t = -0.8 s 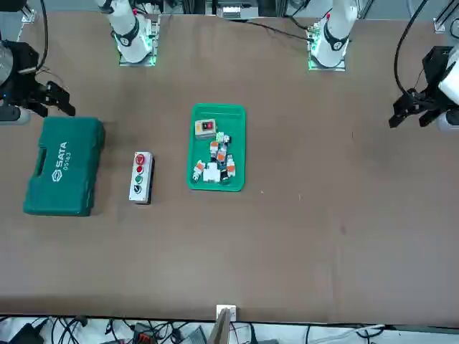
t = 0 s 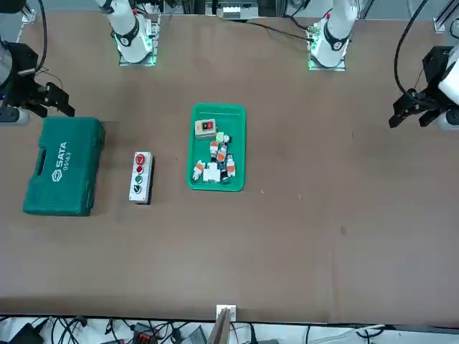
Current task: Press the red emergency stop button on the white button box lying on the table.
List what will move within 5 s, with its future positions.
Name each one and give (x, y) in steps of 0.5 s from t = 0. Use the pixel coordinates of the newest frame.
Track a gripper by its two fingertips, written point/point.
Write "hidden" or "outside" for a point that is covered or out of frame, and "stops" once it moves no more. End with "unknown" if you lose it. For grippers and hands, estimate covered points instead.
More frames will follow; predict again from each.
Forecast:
left gripper: (73, 115)/(45, 117) (74, 116)/(47, 118) (75, 117)/(48, 118) (75, 120)/(61, 121) (73, 119)/(69, 119) (98, 120)/(94, 120) (116, 143)/(113, 143) (128, 158)/(125, 158) (135, 158)/(132, 158) (140, 158)/(137, 159) (141, 159)/(138, 160)

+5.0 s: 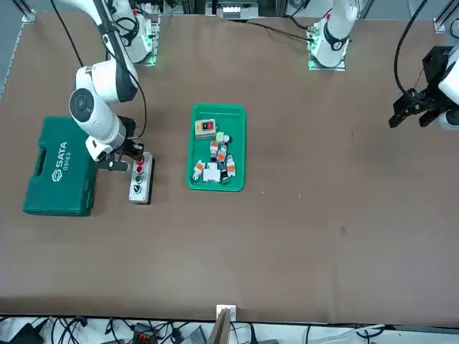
left gripper: (141, 159)/(138, 160) (142, 158)/(139, 159) (143, 158)/(140, 159) (143, 158)/(140, 159) (143, 158)/(140, 159) (143, 159)/(140, 160) (143, 160)/(140, 161) (143, 160)/(140, 161) (142, 160)/(139, 161) (134, 154)/(131, 155) (118, 142)/(115, 143)

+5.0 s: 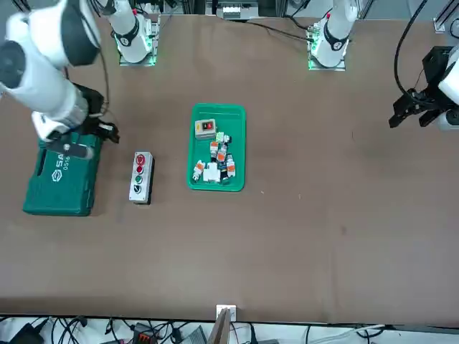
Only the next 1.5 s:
left gripper: (118, 142)/(115, 143) (95, 131)/(92, 131) (71, 120)/(68, 120) (59, 114)/(57, 115)

